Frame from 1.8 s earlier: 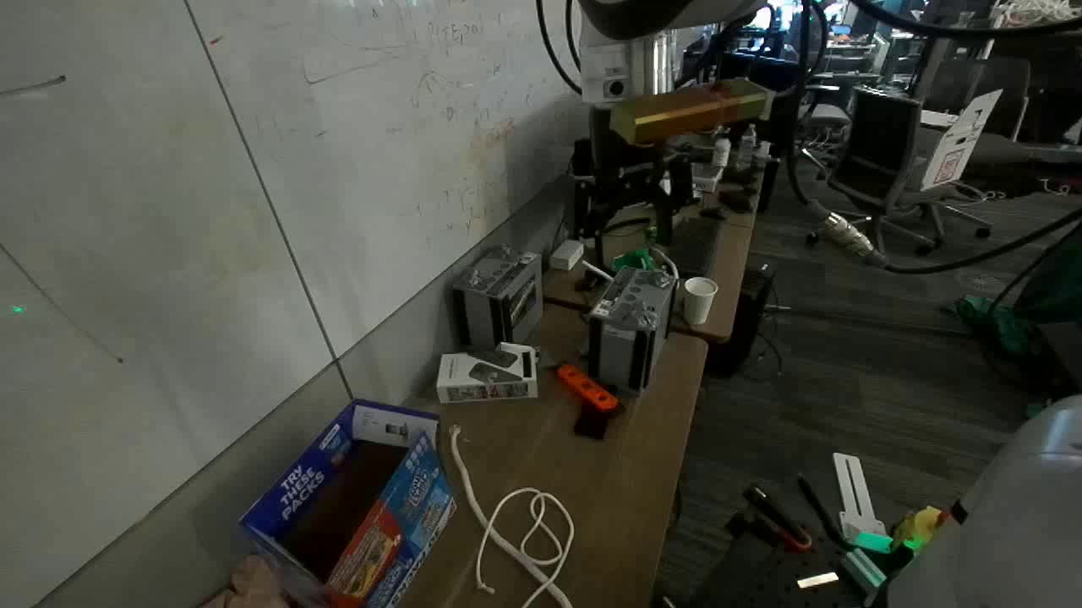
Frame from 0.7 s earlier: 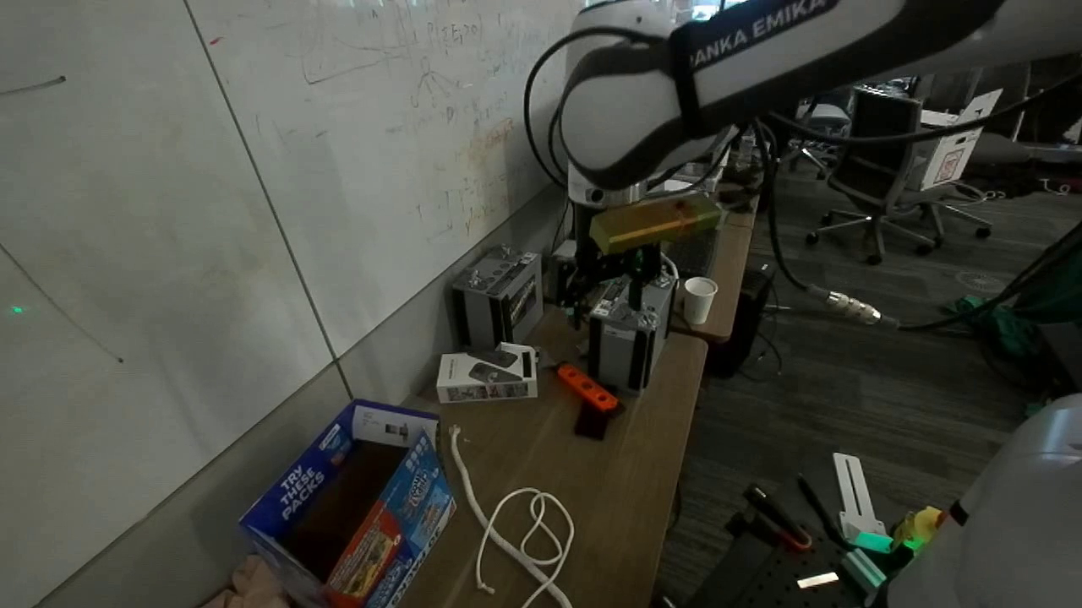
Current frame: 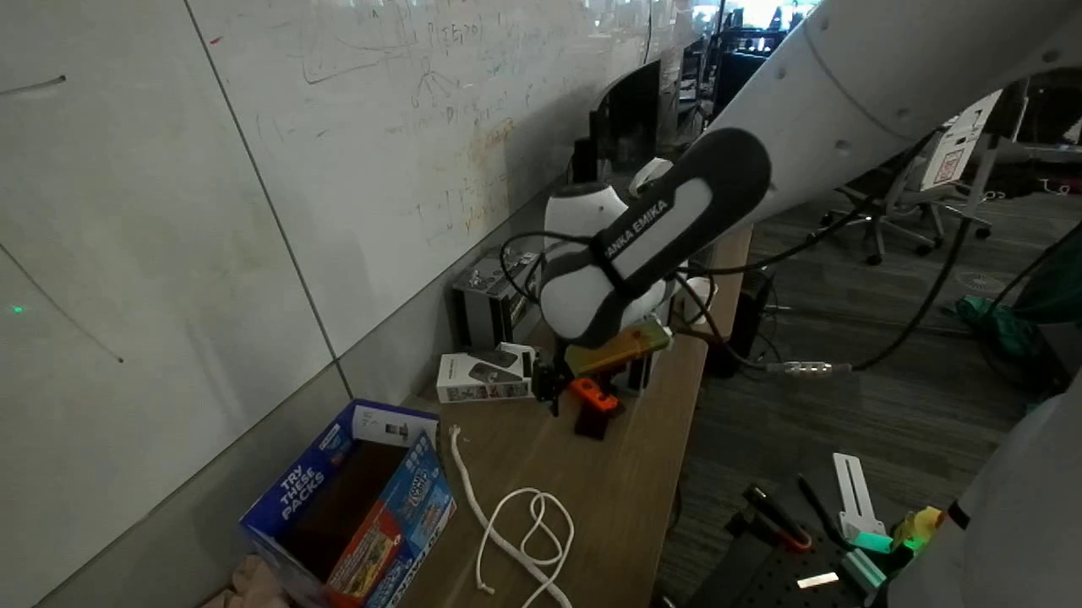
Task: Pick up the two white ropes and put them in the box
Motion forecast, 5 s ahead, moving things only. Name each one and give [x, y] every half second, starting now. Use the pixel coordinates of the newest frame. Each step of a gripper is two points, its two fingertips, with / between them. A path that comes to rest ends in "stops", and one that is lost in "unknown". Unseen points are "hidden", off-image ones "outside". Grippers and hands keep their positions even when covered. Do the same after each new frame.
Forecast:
gripper: [603, 393]/[557, 412] [595, 451]/[551, 472] [580, 485]/[537, 506] [564, 498]/[518, 513] [572, 502]/[528, 517] [573, 517]/[528, 533] [571, 521]/[526, 537] [570, 517]/[524, 532] stops

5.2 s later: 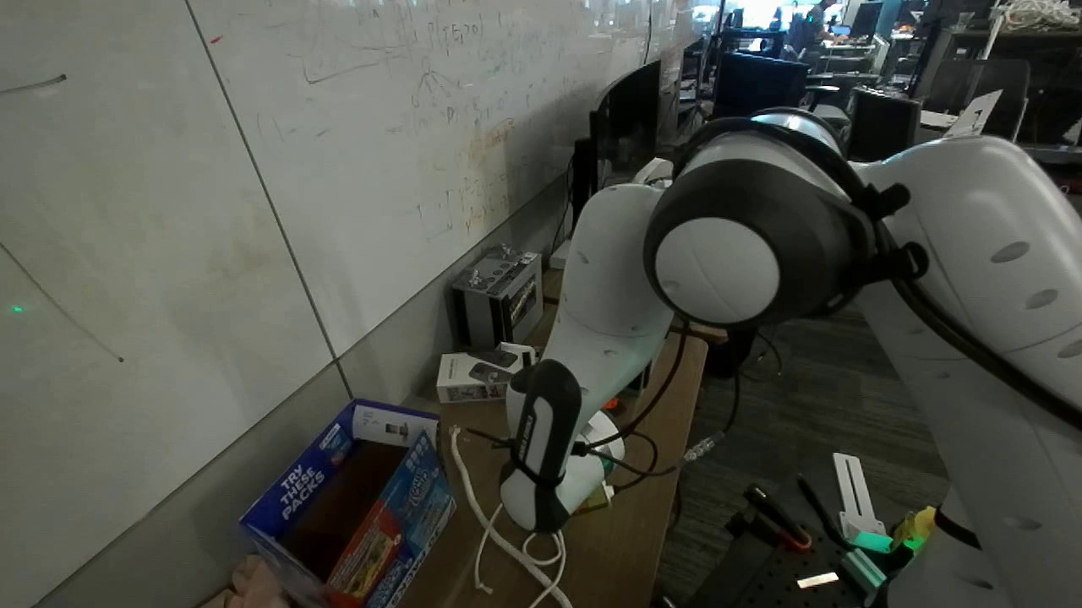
thin white rope: [526, 545] [524, 542] [513, 516] [492, 475] [442, 433] [359, 360] [276, 287] [282, 272] [272, 296] [281, 342] [289, 388]
gripper: [558, 518]/[535, 526] [550, 516]/[544, 518] [536, 465]/[530, 467] [508, 424]/[500, 426] [443, 369]/[432, 371] [308, 247]/[291, 246] [260, 179]/[243, 176] [268, 183]/[254, 180] [259, 190]/[245, 188] [261, 236]/[248, 234] [273, 319]/[260, 319]

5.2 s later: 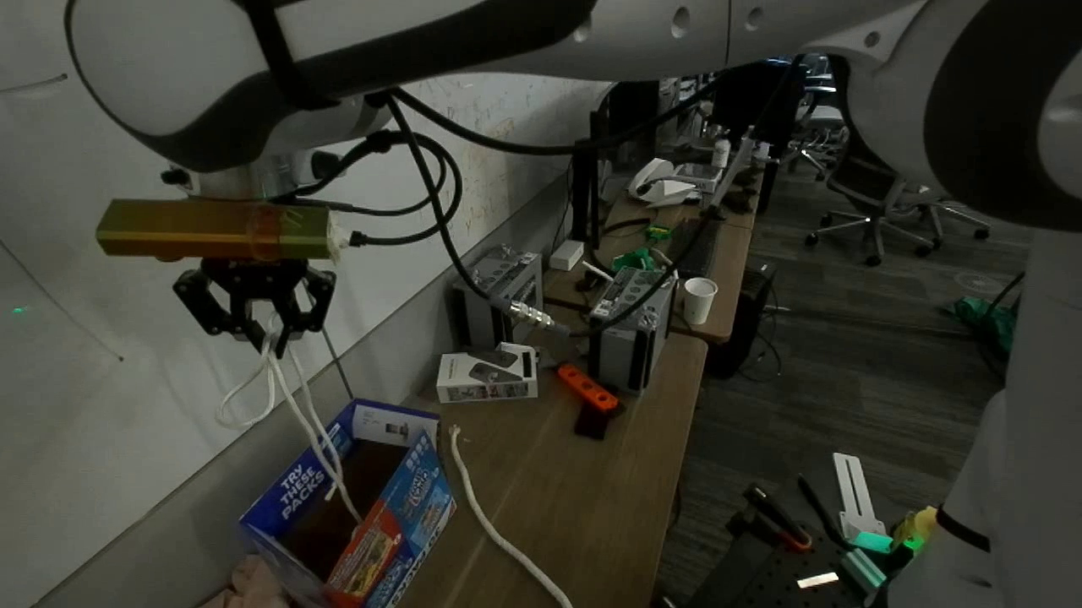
thin white rope: [292, 407] [310, 425] [318, 431] [320, 431] hidden hidden hidden hidden hidden hidden hidden
gripper: [283, 353]/[271, 353] [306, 376]/[294, 377] [320, 390]/[309, 391] [330, 384]/[298, 387] [378, 369]/[306, 377] [480, 380]/[410, 399] [555, 407]/[505, 445] [544, 440]/[504, 477] [547, 483]/[512, 522] [544, 500]/[508, 535] [532, 512]/[492, 542]

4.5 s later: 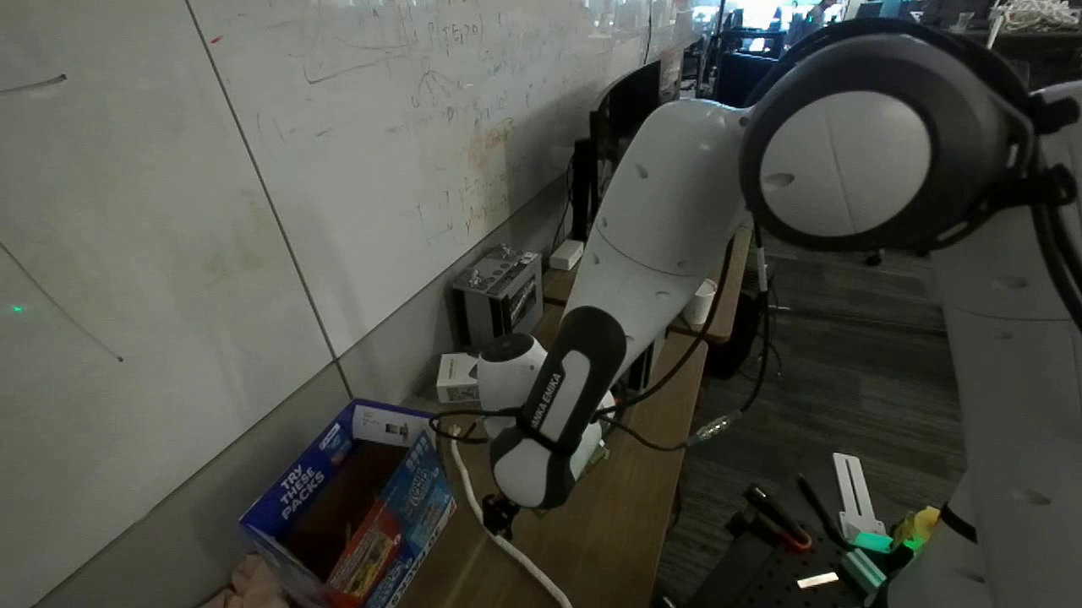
thick white rope: [499, 530] [499, 530] [499, 530] [499, 530] [501, 529] [503, 527] [507, 521] [500, 515] [464, 494] [378, 410] [304, 343]
gripper: [545, 499]/[509, 535] [533, 510]/[492, 540] [534, 528]/[492, 557] [534, 523]/[492, 551] [532, 524]/[496, 548] [518, 532]/[506, 540] [512, 521]/[506, 524] [492, 472]/[486, 475] [449, 422]/[440, 424] [365, 327]/[349, 327] [276, 192]/[259, 186]

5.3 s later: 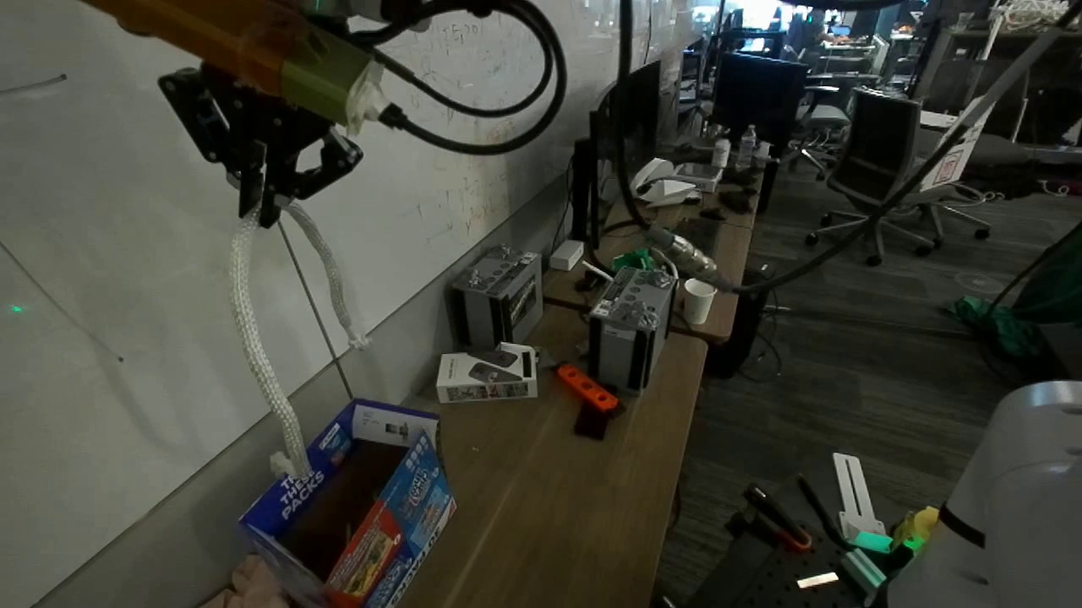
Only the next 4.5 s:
thick white rope: [287, 331] [295, 375] [302, 419] [309, 450] [320, 463] [347, 494] [360, 508] stops
gripper: [269, 217]/[254, 211] [279, 283]/[267, 279] [284, 332]/[272, 328] [293, 374]/[282, 371] [308, 384]/[285, 378] [365, 384]/[294, 377] [543, 338]/[454, 371] [701, 292]/[640, 349] [703, 291]/[653, 336] [697, 305]/[653, 345]

